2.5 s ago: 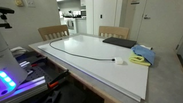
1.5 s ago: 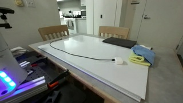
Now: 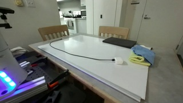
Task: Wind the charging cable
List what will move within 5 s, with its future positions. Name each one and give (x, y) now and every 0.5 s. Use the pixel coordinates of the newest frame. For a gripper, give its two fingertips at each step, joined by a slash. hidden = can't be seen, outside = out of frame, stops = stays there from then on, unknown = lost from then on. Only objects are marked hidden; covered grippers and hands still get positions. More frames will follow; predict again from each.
gripper: outside outside outside outside outside (71, 5)/(64, 5) (68, 12)/(60, 11) (68, 13)/(59, 13) (62, 22)/(53, 21) (60, 29)/(51, 28) (59, 32)/(51, 30)

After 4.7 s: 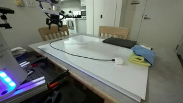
gripper: (59, 31)/(51, 29) (60, 32)/(52, 30) (57, 33)/(50, 32) (56, 36)/(50, 35) (58, 39)/(51, 38) (58, 41)/(51, 39) (58, 40)/(54, 40) (59, 40)/(58, 40) (59, 36)/(59, 36) (65, 30)/(65, 30) (64, 30)/(64, 30)

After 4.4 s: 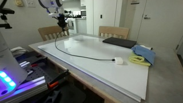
black charging cable: (75, 56) (75, 56) (75, 56) (75, 56) (76, 56) (76, 56) (77, 56) (77, 56) (78, 56) stops
gripper: (64, 31)/(64, 31) (65, 30)/(64, 30) (68, 30)/(68, 30) (73, 32)/(73, 32) (78, 34)/(78, 34) (79, 35)/(79, 35) (79, 35)/(79, 35) (83, 36)/(83, 36) (86, 38)/(86, 38) (87, 41)/(87, 41) (86, 41)/(87, 41)

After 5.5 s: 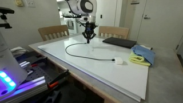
gripper: (88, 43)/(89, 43) (87, 44)/(89, 44) (84, 41)/(92, 42) (84, 40)/(93, 41) (84, 40)/(94, 41) (87, 40)/(96, 40) (88, 40)/(97, 40) (91, 40)/(98, 40) (100, 40)/(103, 40) (102, 40)/(104, 40) (109, 41)/(110, 41)

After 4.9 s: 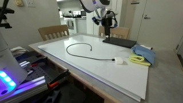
white power adapter: (119, 61) (119, 61) (119, 61) (119, 61) (119, 61) (119, 61) (119, 61) (119, 61) (119, 61) (117, 57) (111, 50)
gripper: (108, 41)/(108, 41) (117, 45)/(116, 44) (122, 50)/(118, 46) (123, 54)/(116, 49) (121, 59)/(116, 53) (120, 62)/(115, 55) (118, 63)/(115, 55) (117, 64)/(114, 57) (118, 64)/(117, 60) (116, 60)/(114, 56) (111, 52)/(108, 50)

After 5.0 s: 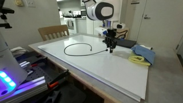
black charging cable: (77, 56) (76, 55) (72, 55) (70, 55) (69, 55) (68, 56) (67, 56) (67, 56) stops
white power adapter: (111, 50) (109, 47) (101, 45) (96, 44) (92, 45) (88, 45) (85, 45) (83, 45) (82, 45) stops
gripper: (111, 52)/(108, 50) (109, 49)/(106, 47) (103, 47)/(99, 46) (97, 46)/(93, 45) (95, 46)/(91, 45) (91, 46)/(86, 46) (87, 46)/(82, 45) (85, 46)/(81, 45) (84, 46)/(81, 46) (82, 45)/(80, 46) (83, 45)/(80, 46)

